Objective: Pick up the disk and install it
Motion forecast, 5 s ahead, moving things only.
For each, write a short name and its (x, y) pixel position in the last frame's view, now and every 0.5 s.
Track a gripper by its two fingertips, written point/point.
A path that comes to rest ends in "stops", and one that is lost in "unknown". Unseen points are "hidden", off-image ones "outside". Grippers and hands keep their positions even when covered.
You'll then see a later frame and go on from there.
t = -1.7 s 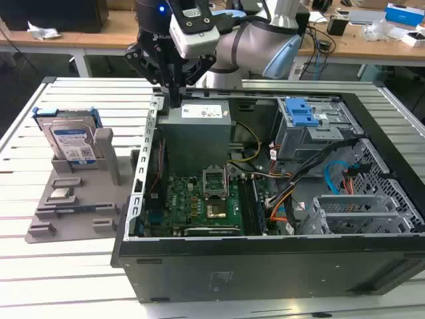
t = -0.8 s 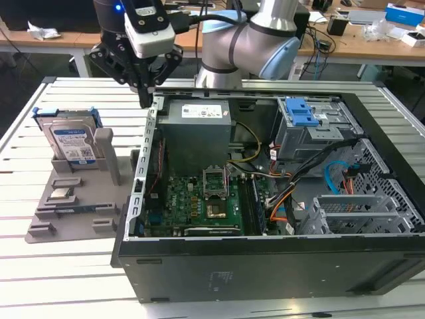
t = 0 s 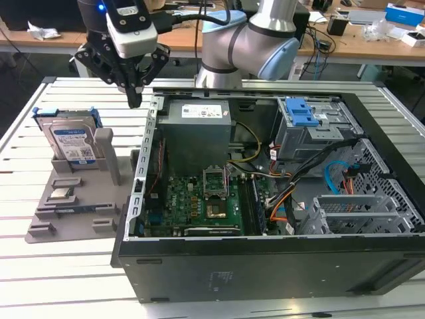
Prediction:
gripper: (137, 104)/(137, 104) (126, 104)/(125, 104) (120, 104)/(119, 104) (116, 104)/(115, 104) (110, 104)/(109, 104) (103, 104)/(103, 104) (98, 104)/(97, 104) (91, 104)/(90, 104) (86, 105)/(85, 104) (78, 105)/(77, 105) (70, 105)/(70, 105)

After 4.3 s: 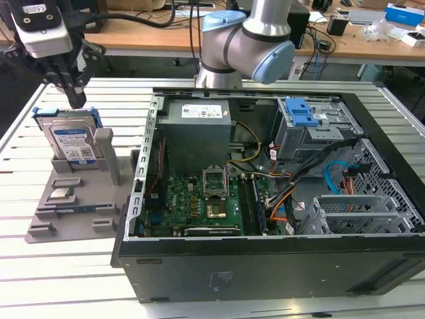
gripper: (81, 105)/(81, 105) (73, 105)/(73, 105) (67, 105)/(66, 105) (60, 105)/(60, 105) (49, 105)/(49, 105) (42, 105)/(42, 105) (37, 103)/(36, 103) (34, 102)/(33, 102) stops

